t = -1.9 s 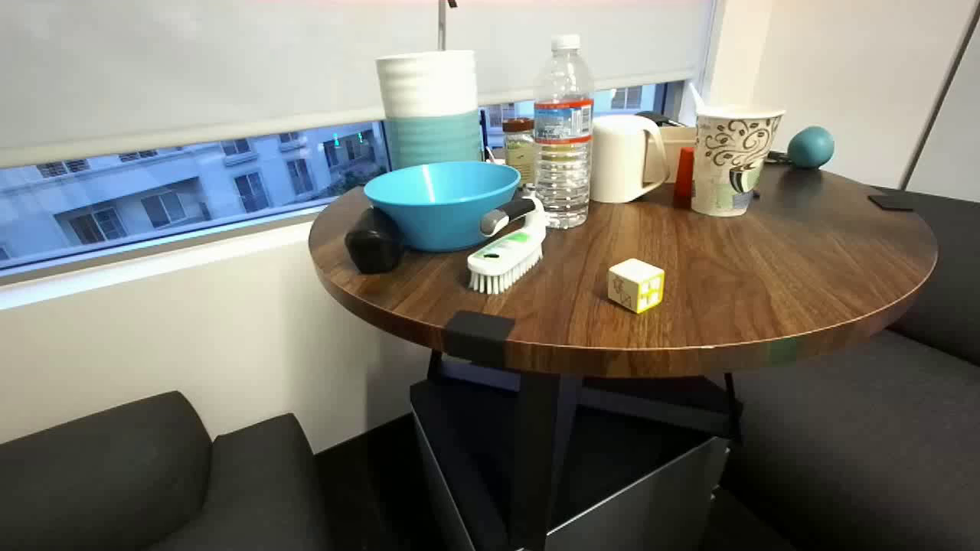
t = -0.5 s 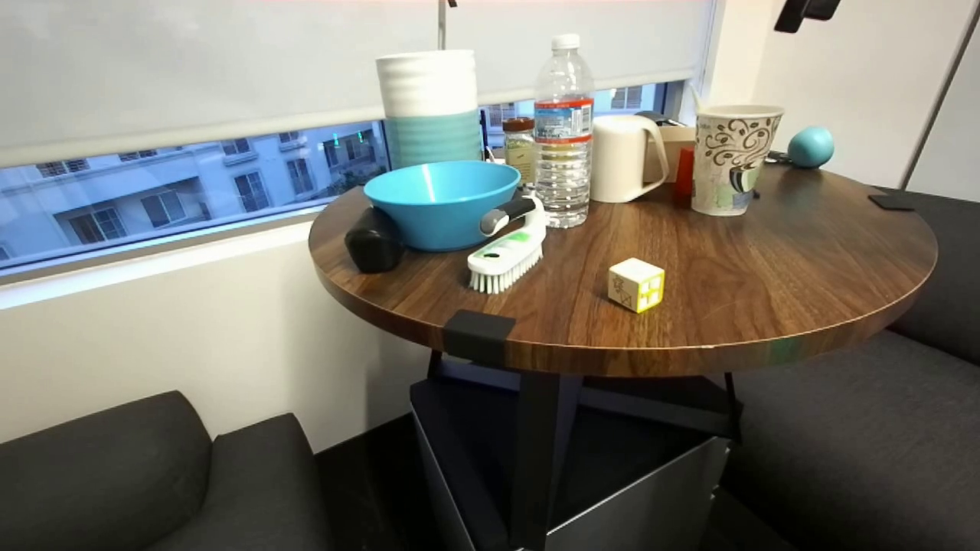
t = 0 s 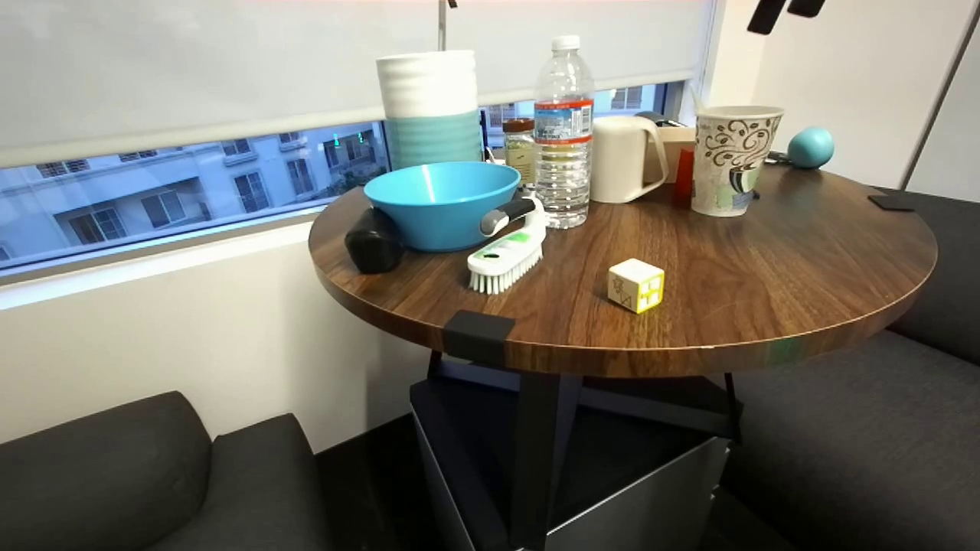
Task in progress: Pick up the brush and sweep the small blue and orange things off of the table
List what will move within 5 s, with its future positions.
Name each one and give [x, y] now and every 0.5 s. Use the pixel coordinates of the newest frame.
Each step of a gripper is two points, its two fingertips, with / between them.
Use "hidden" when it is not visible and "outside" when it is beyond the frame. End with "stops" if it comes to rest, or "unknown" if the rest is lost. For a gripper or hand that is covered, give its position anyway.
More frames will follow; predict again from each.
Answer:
white scrub brush with black handle: [510, 246] [510, 246] [510, 246] [510, 246] [510, 246] [510, 246] [510, 246] [518, 248] [535, 244] [547, 201] [607, 147]
gripper: [761, 32]/[800, 18] [692, 30]/[778, 5] [677, 45]/[772, 25] [597, 99]/[696, 107] [537, 156]/[620, 184] [501, 199]/[582, 233] [486, 203]/[569, 238] [495, 221]/[553, 246] [513, 227]/[532, 236] [517, 198]/[536, 206] [610, 72]/[630, 76]

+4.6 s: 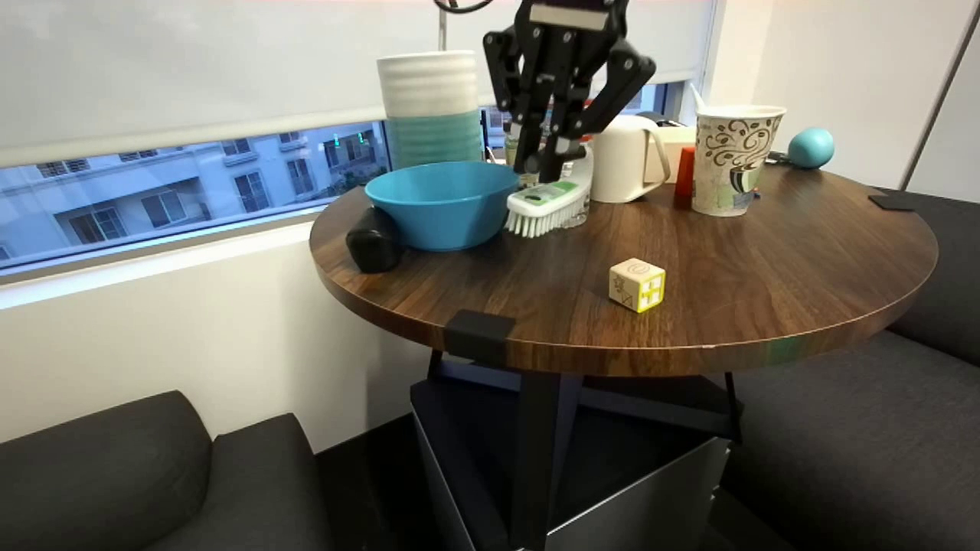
white scrub brush with black handle: [550, 191] [622, 136] [694, 82] [745, 73] [776, 90] [808, 107] [847, 129] [849, 142] [828, 148] [803, 155] [779, 161]
gripper: [525, 175]/[545, 183] [633, 55]/[653, 58] [684, 30]/[701, 31] [709, 45]/[729, 46] [767, 70]/[793, 70] [778, 87]/[805, 87] [830, 113]/[859, 113] [843, 119]/[872, 119] [828, 144]/[853, 145] [794, 138]/[815, 142] [763, 144]/[781, 149]

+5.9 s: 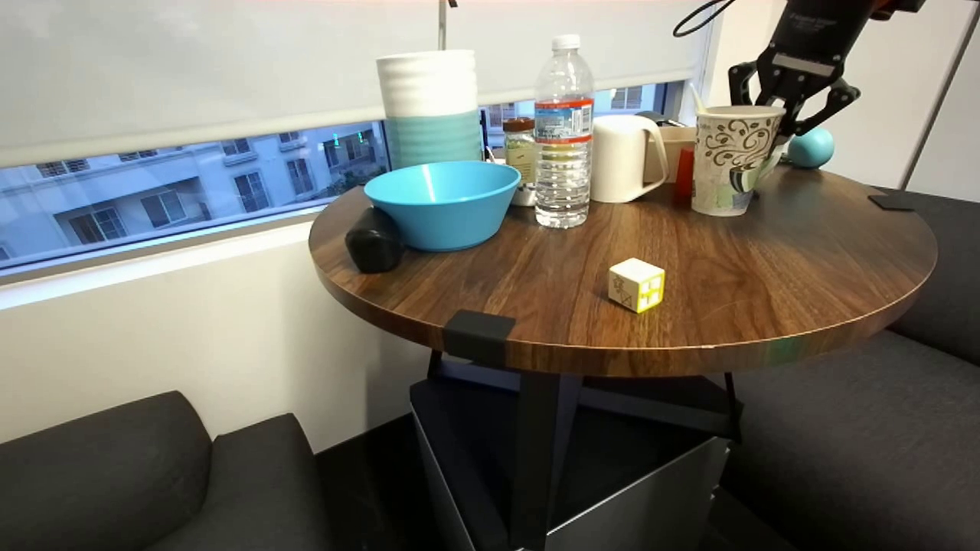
white scrub brush with black handle: [761, 165] [765, 168] [789, 175] [825, 180] [793, 157] [783, 165] [783, 171] [809, 181] [842, 190] [869, 196] [893, 201]
small dark blue piece: [756, 196] hidden hidden [839, 213] [839, 213] [839, 213] [839, 213] [840, 213] [858, 218] [885, 223] hidden
small orange piece: hidden hidden hidden hidden [822, 205] [822, 205] [822, 205] [822, 205] hidden hidden [913, 227]
gripper: [743, 153]/[759, 159] [750, 157]/[767, 163] [780, 163]/[800, 167] [817, 167]/[840, 169] [783, 140]/[803, 143] [767, 156]/[786, 160] [772, 161]/[791, 165] [802, 168]/[824, 172] [833, 174]/[857, 177] [858, 180]/[886, 181] [889, 186]/[920, 186]

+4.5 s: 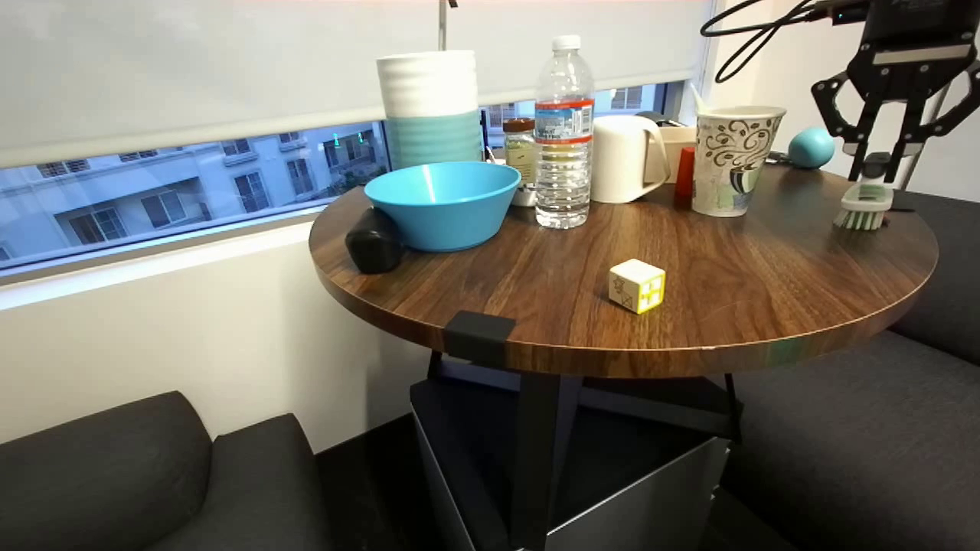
white scrub brush with black handle: [867, 196] [894, 201] [884, 191] [834, 165] [817, 178] [820, 186] [835, 191] [865, 200] [909, 210] [959, 223] [960, 210]
small dark blue piece: [885, 223] hidden [922, 231] [922, 231] [922, 231] [922, 231] [922, 231] [922, 231] hidden hidden hidden
gripper: [856, 179]/[884, 181] [886, 185]/[917, 186] [874, 173]/[902, 175] [826, 141]/[849, 147] [811, 162]/[832, 168] [814, 170]/[836, 176] [824, 174]/[846, 179] [854, 182]/[881, 187] [901, 192]/[932, 195] [958, 203]/outside outside

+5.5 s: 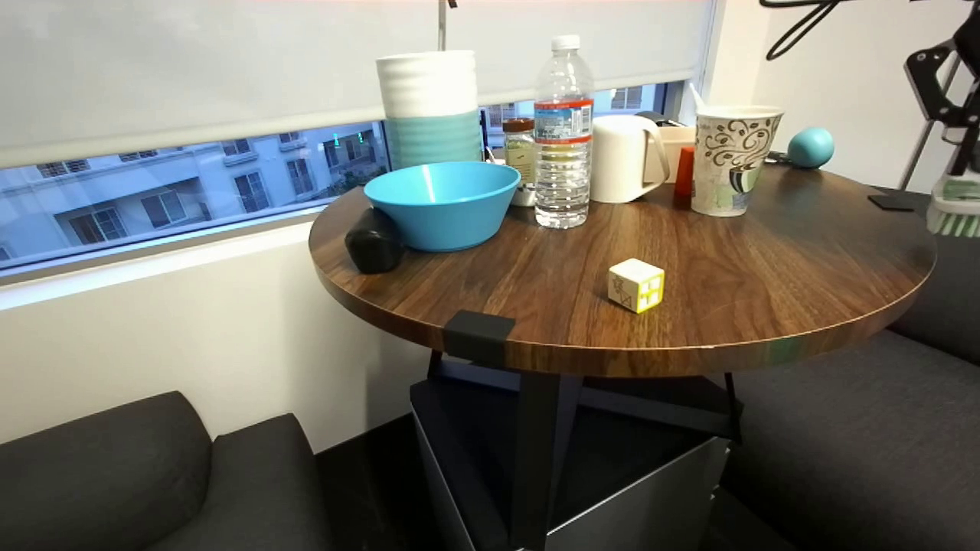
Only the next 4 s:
white scrub brush with black handle: [962, 197] [911, 199] [860, 200] [815, 204] [793, 219] [766, 234] [756, 241] stops
gripper: [957, 175]/outside [861, 147]/[889, 152] [821, 176]/[848, 181] [798, 179]/[823, 184] [765, 187]/[791, 192] [737, 213]/[760, 219] [707, 187]/[766, 200] [741, 74]/[855, 71] [777, 13]/outside

